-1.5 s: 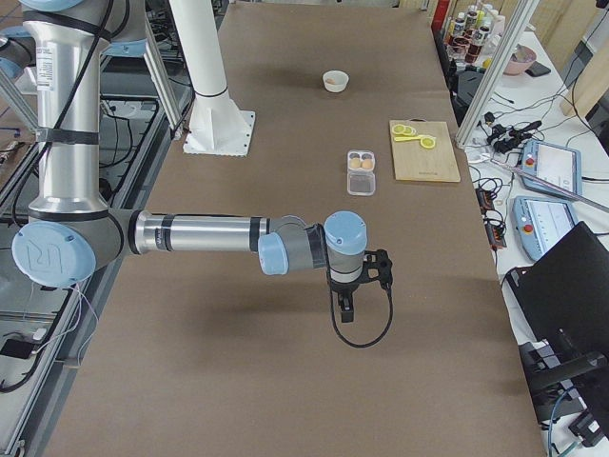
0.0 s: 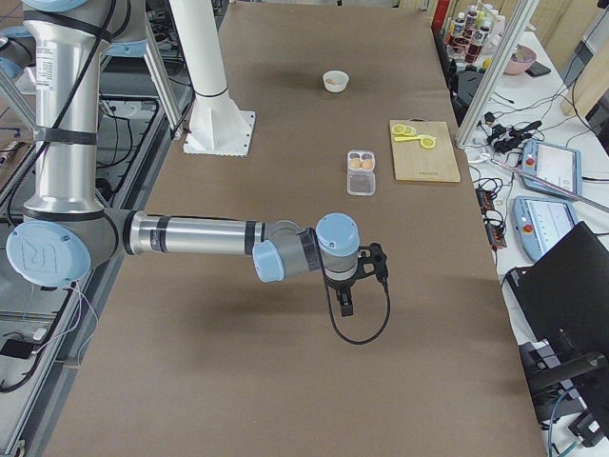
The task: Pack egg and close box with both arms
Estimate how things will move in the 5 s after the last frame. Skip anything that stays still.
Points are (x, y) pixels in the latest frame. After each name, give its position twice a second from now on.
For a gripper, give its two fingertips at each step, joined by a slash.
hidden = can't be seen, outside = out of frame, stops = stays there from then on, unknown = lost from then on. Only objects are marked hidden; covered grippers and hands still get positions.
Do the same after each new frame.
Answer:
robot's left gripper: outside/(336, 5) (350, 20)/(342, 25) (347, 48)/(338, 54) (339, 65)/(331, 69) (335, 72)/(328, 75) (335, 76)/(328, 79) (335, 78)/(327, 81) stops
robot's right gripper: (339, 277)/(346, 309) (339, 268)/(347, 298) (338, 261)/(347, 290) stops

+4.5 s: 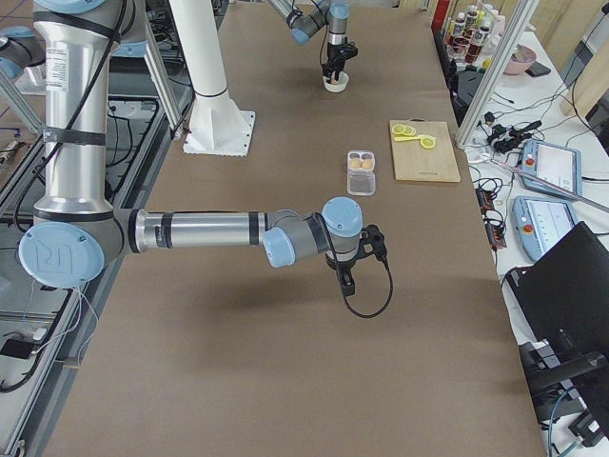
brown egg: (332, 83) (335, 82) (337, 81) (340, 84) (346, 98) (345, 108) (341, 117) (342, 125) (345, 134) (350, 140) (355, 145)
robot's left gripper: (333, 80)/(326, 84) (332, 80)/(327, 83) (333, 78)/(328, 81) (342, 79)/(336, 81) (349, 95)/(343, 96) (348, 106)/(342, 107) (343, 115)/(336, 117) (344, 119)/(336, 124) (348, 128)/(340, 135) (354, 131)/(347, 139) (357, 138)/(351, 145)
robot's right gripper: (336, 261)/(346, 290) (336, 260)/(345, 289) (337, 259)/(346, 288) (340, 253)/(349, 281) (344, 238)/(351, 266) (344, 237)/(351, 265) (344, 237)/(352, 265) (345, 237)/(352, 265) (347, 240)/(354, 268) stops

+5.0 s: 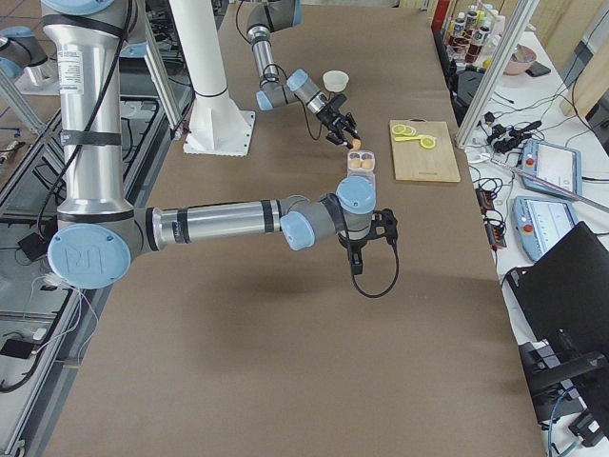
robot's left gripper: (357, 138)/(351, 145) (359, 142)/(353, 149) (363, 142)/(357, 149) (362, 144)/(355, 151) (362, 145)/(355, 152) (367, 137)/(354, 149) (379, 125)/(366, 135) (381, 114)/(370, 122) (373, 120)/(366, 126) (363, 131)/(363, 131) (364, 137)/(364, 137)
robot's right gripper: (350, 240)/(355, 269) (349, 241)/(354, 269) (348, 241)/(353, 269) (348, 241)/(353, 269) (348, 241)/(353, 269) (349, 239)/(354, 268) (364, 221)/(365, 249) (369, 188)/(368, 212) (362, 180)/(362, 202) (359, 183)/(359, 204) (360, 186)/(358, 206)

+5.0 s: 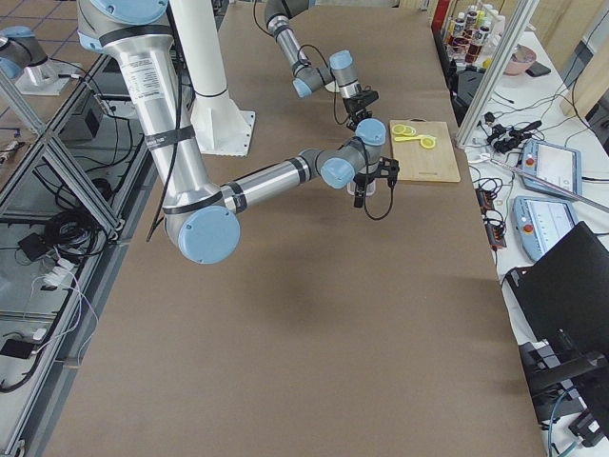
robot's left gripper: (364, 137)/(364, 137) (362, 142)/(362, 142) (357, 145)/(357, 145) (358, 149)/(358, 149) (368, 142)/(368, 142) stops
robot's right gripper: (360, 186)/(357, 206) (358, 185)/(355, 205) (359, 184)/(356, 204) (359, 184)/(356, 204) (361, 179)/(358, 200) (361, 182)/(358, 201) (360, 189)/(358, 203) (360, 191)/(359, 202) (360, 190)/(358, 199) (362, 191)/(361, 199) (359, 198)/(359, 202)

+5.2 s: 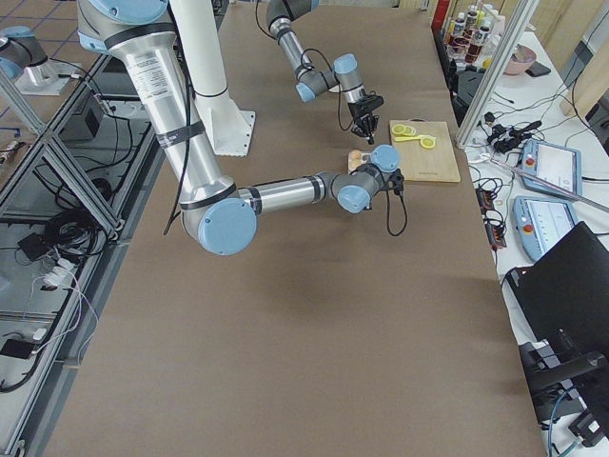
clear plastic egg box: (362, 169) (362, 167) (362, 166) (362, 165) (362, 162) (362, 160) stops
robot's right gripper: (357, 200)/(358, 204) (358, 203)/(358, 203) (360, 201)/(360, 201) (364, 197)/(364, 197) (364, 194)/(364, 194) (366, 187)/(366, 187) (370, 179)/(370, 179) (373, 173)/(373, 173) (374, 166)/(374, 166) (376, 160)/(376, 160) (378, 151)/(378, 151)

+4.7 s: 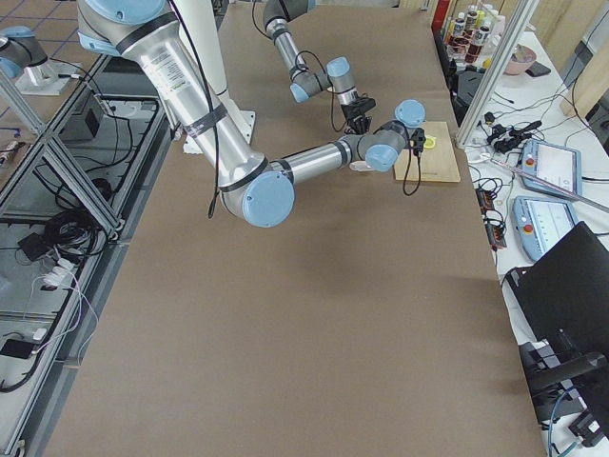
robot's left gripper: (363, 143)/(363, 143) (363, 143)/(363, 143) (363, 143)/(363, 143) (363, 143)/(363, 143) (363, 143)/(363, 143) (362, 143)/(362, 143) (364, 141)/(364, 141) (367, 122)/(367, 122) (379, 82)/(379, 82) (383, 40)/(383, 40) (369, 23)/(369, 23)
robot's right gripper: (377, 156)/(377, 156) (378, 147)/(378, 147) (375, 143)/(375, 143) (371, 139)/(371, 139) (369, 135)/(369, 135) (373, 124)/(373, 124) (385, 127)/(385, 127) (393, 150)/(393, 150) (393, 192)/(393, 192) (383, 262)/(383, 262) (378, 294)/(378, 294)

